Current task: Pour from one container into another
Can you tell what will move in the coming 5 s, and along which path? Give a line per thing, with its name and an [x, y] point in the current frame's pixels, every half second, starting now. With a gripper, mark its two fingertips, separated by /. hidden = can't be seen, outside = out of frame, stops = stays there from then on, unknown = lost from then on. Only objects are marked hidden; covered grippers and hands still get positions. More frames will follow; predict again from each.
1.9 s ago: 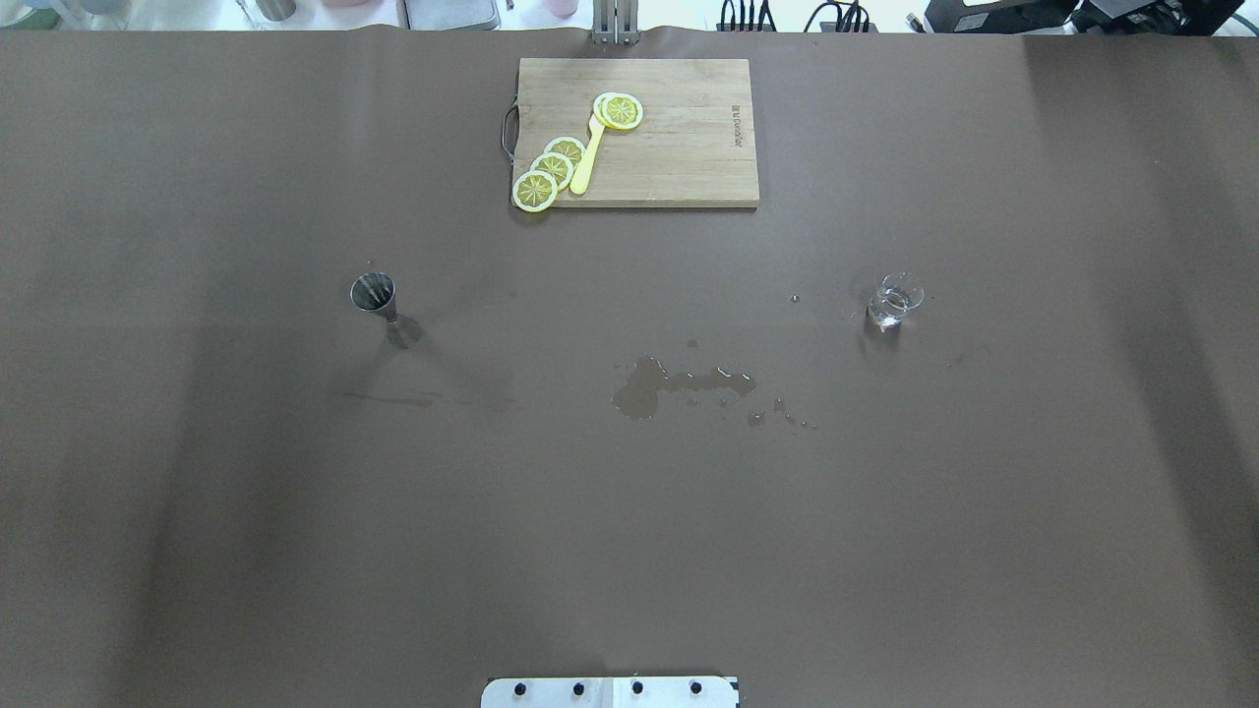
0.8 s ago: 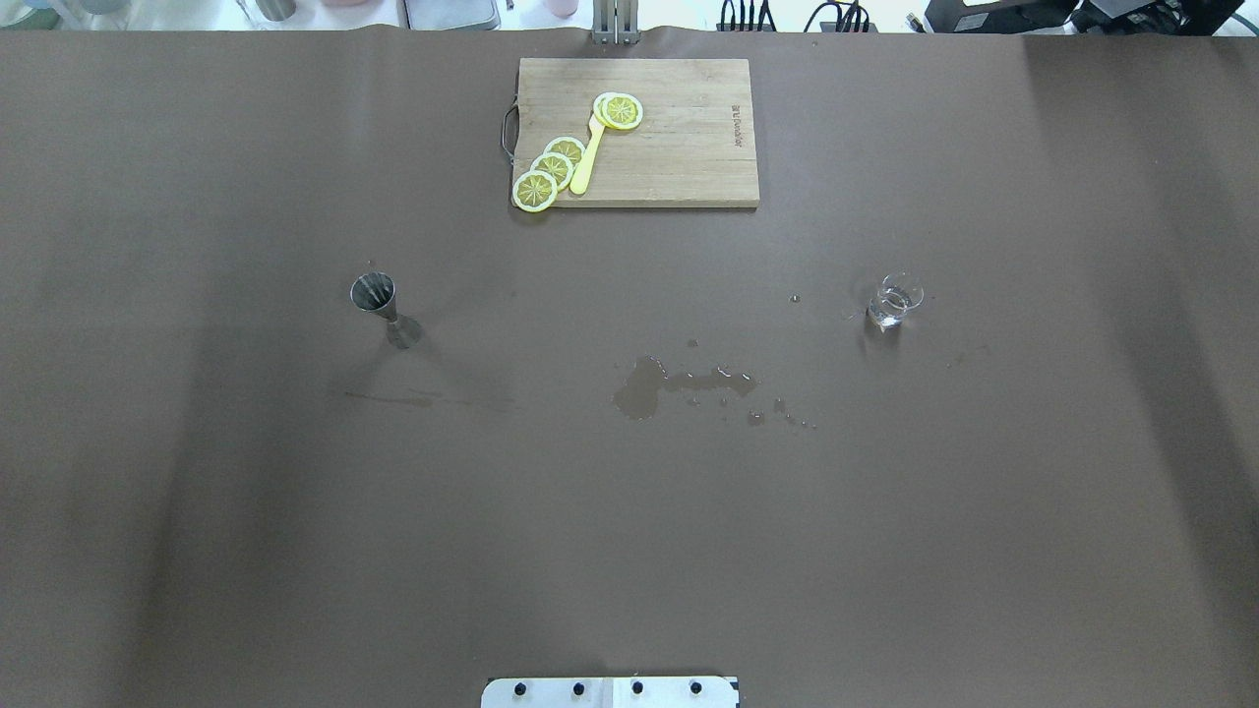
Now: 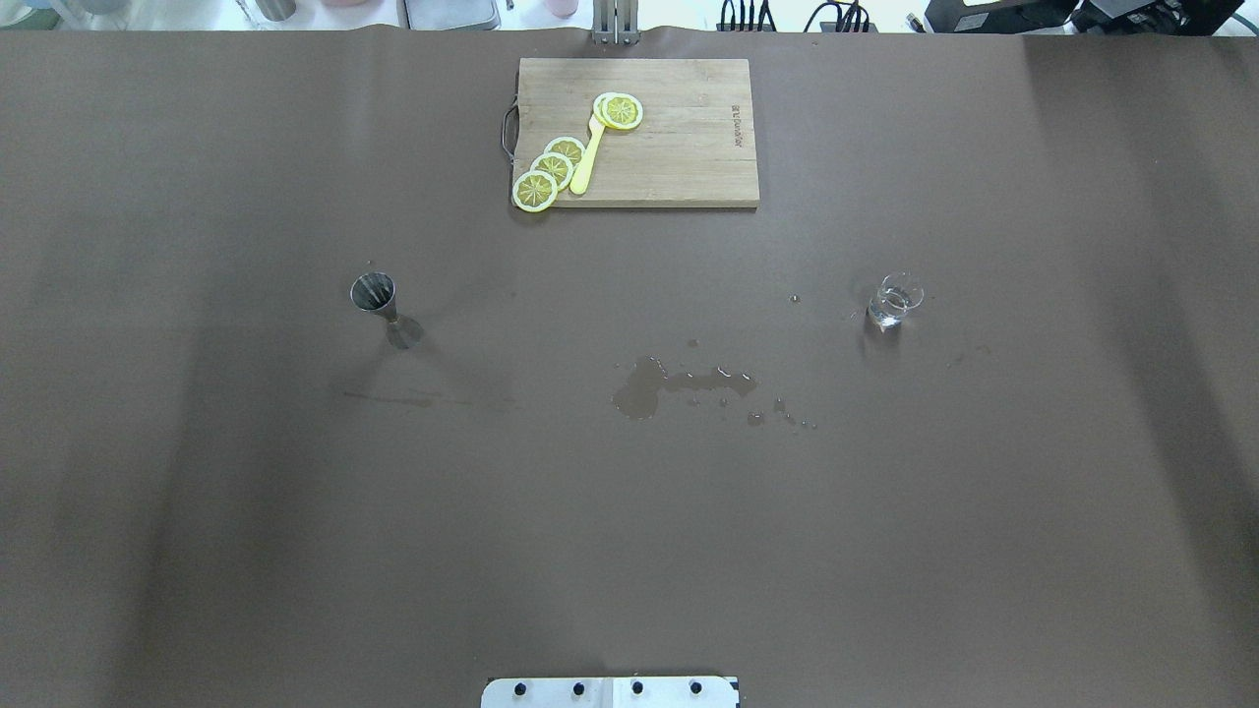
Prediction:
robot's right gripper: outside outside outside outside [1186, 317]/[1229, 271] [1125, 343]/[1154, 283] [1116, 351]/[1133, 284] [1099, 366]/[1101, 299] [1064, 352]/[1054, 286] [1041, 337]/[1021, 271] [1023, 328]/[1000, 264]

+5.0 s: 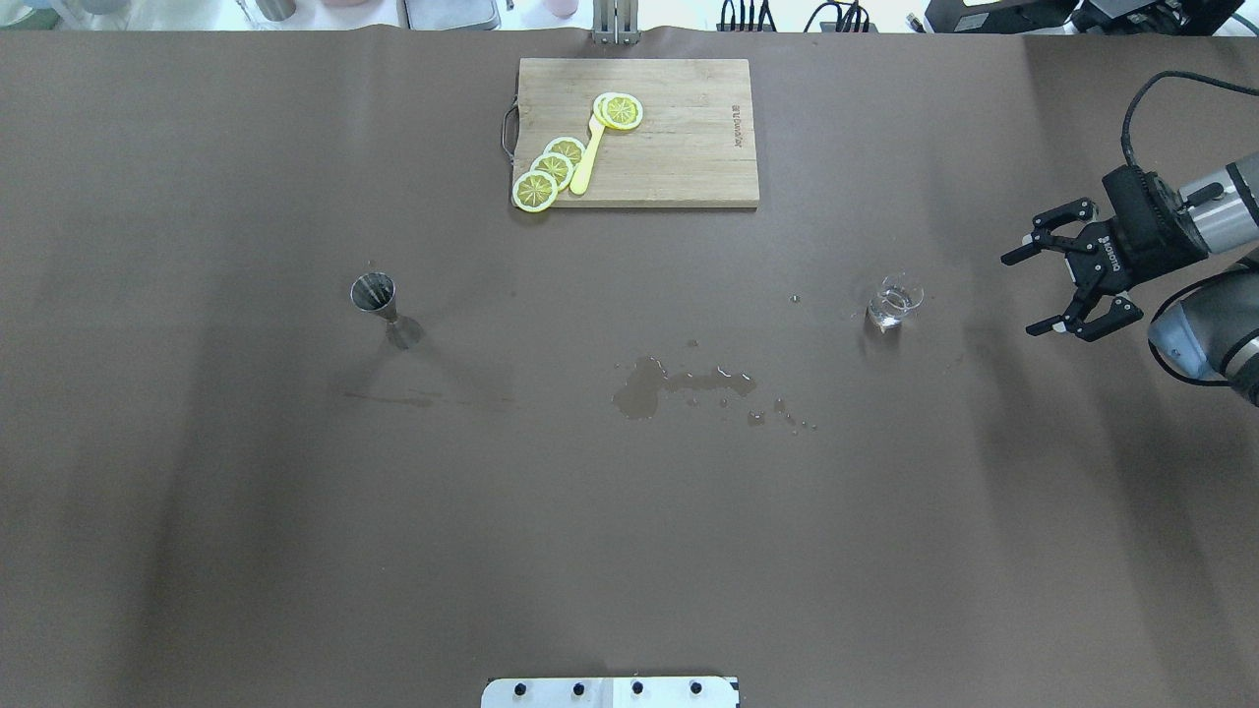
robot's left gripper: outside outside outside outside outside outside outside/[87, 178] [126, 228]/[226, 200] [271, 309]/[364, 282] [285, 339]/[378, 324] [256, 290]/[356, 282]
robot's right gripper: [1025, 329]/[1001, 264] [1009, 328]/[985, 265] [995, 323]/[972, 261] [977, 316]/[959, 254] [966, 311]/[952, 250] [958, 306]/[945, 244] [940, 312]/[928, 250] [912, 331]/[901, 268] [898, 342]/[888, 281] stops

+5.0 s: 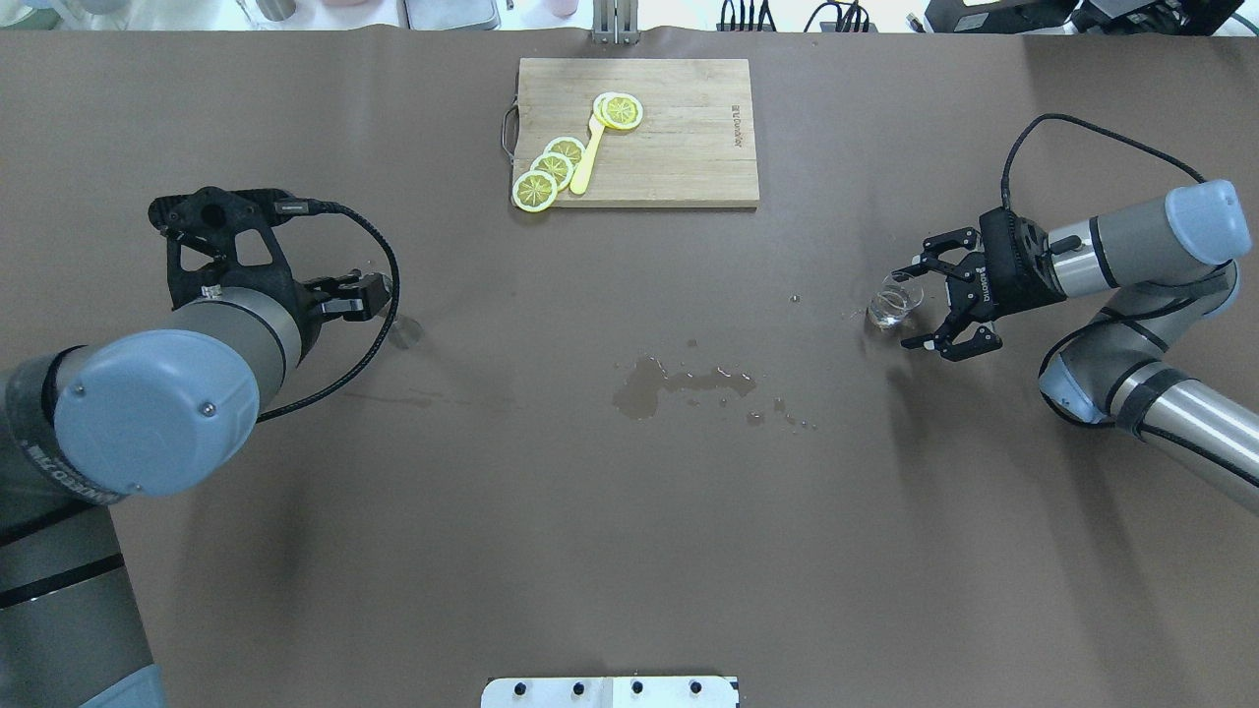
small clear glass measuring cup: [893, 303] [893, 303] [893, 303] [893, 303] [893, 303] [893, 304] [893, 307] [893, 305] [894, 295] [894, 285] [889, 271]
robot's left gripper: [256, 289]/[355, 281] [302, 334]/[390, 311] [334, 355]/[418, 330] [344, 368]/[421, 341] [346, 376]/[423, 354] [349, 376]/[422, 355] [340, 364]/[412, 344] [360, 350]/[431, 329] [354, 330]/[423, 309] [352, 317]/[413, 297] [360, 310]/[416, 292]
robot's right gripper: [901, 342]/[892, 280] [900, 347]/[891, 286] [896, 350]/[888, 290] [891, 347]/[884, 291] [889, 346]/[882, 292] [886, 342]/[881, 295] [884, 339]/[879, 298] [882, 333]/[878, 299] [881, 326]/[877, 292] [878, 306]/[876, 272] [874, 294]/[872, 258]

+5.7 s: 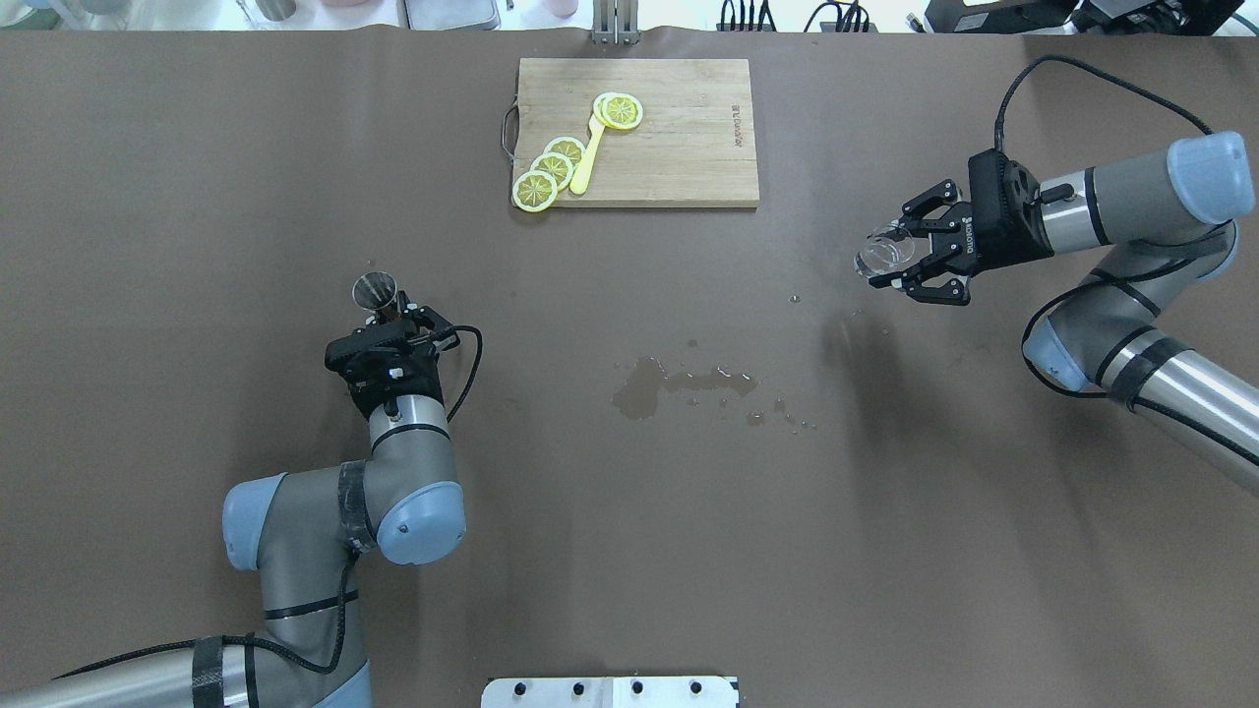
steel jigger: [380, 301] [381, 262] [387, 227] [464, 239] [541, 251] [611, 259] [629, 268] [649, 297] [685, 350] [686, 359] [685, 362]
small clear glass measuring cup: [883, 254] [870, 230] [857, 208] [853, 203] [849, 199] [833, 216] [830, 229] [823, 242] [803, 258] [797, 266] [788, 269]
robot's left gripper: [379, 302]/[405, 293] [377, 269]/[394, 265] [391, 237]/[409, 234] [488, 253]/[505, 258] [565, 265]/[581, 273] [609, 269]/[624, 279] [636, 288]/[650, 299] [675, 315]/[687, 329] [693, 354]/[704, 370] [697, 363]/[708, 379] [695, 367]/[706, 383]
robot's right gripper: [869, 280]/[867, 244] [858, 265]/[857, 228] [841, 241]/[843, 203] [839, 226]/[844, 187] [834, 225]/[842, 186] [820, 249]/[829, 208] [826, 269]/[832, 226] [815, 287]/[820, 243] [806, 292]/[811, 247] [804, 300]/[808, 255] [792, 298]/[796, 252]

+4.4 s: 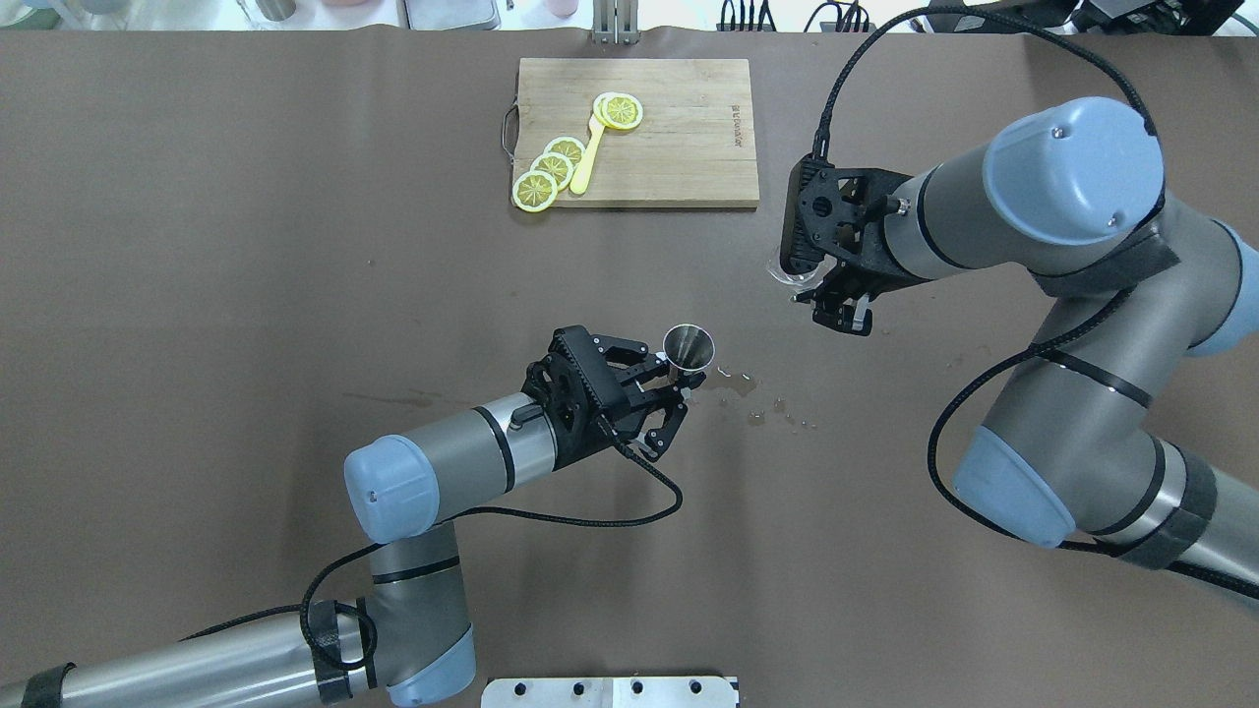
small clear glass measuring cup: [799, 265] [790, 269] [780, 270] [774, 281] [770, 304] [761, 313] [755, 329] [751, 338] [749, 322] [749, 302] [755, 290]
robot's right gripper: [805, 298]/[809, 253] [795, 299]/[798, 254] [781, 299]/[784, 252] [784, 321]/[787, 271] [782, 335]/[784, 286] [773, 346]/[774, 297] [773, 366]/[772, 317] [773, 378]/[770, 328] [777, 366]/[772, 317] [772, 338]/[769, 290] [785, 327]/[783, 279]

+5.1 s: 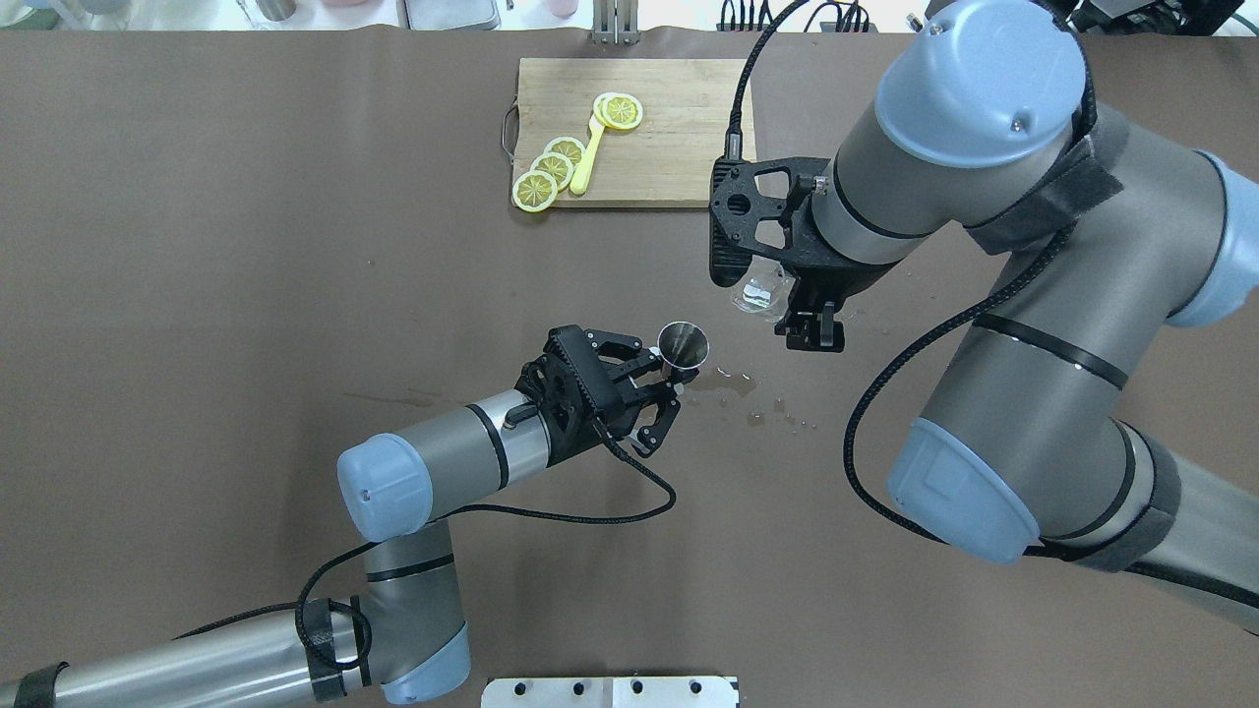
small clear glass measuring cup: [757, 289] [755, 300] [753, 305] [753, 307] [743, 302] [740, 301] [734, 321] [732, 323] [728, 319] stops
robot's left gripper: [688, 355]/[698, 371] [682, 343]/[692, 359] [676, 333]/[686, 349] [680, 334]/[690, 350] [684, 335]/[694, 351] [688, 336]/[699, 352] [689, 337]/[700, 353] [691, 337]/[702, 353] [700, 344]/[710, 360] stops
robot's right gripper: [786, 328]/[784, 280] [781, 338]/[779, 289] [783, 339]/[781, 291] [781, 343]/[779, 294] [772, 338]/[771, 289] [776, 338]/[775, 289] [774, 354]/[772, 305] [775, 349]/[768, 300] [771, 339]/[764, 290] [763, 332]/[758, 284] [765, 327]/[759, 279]

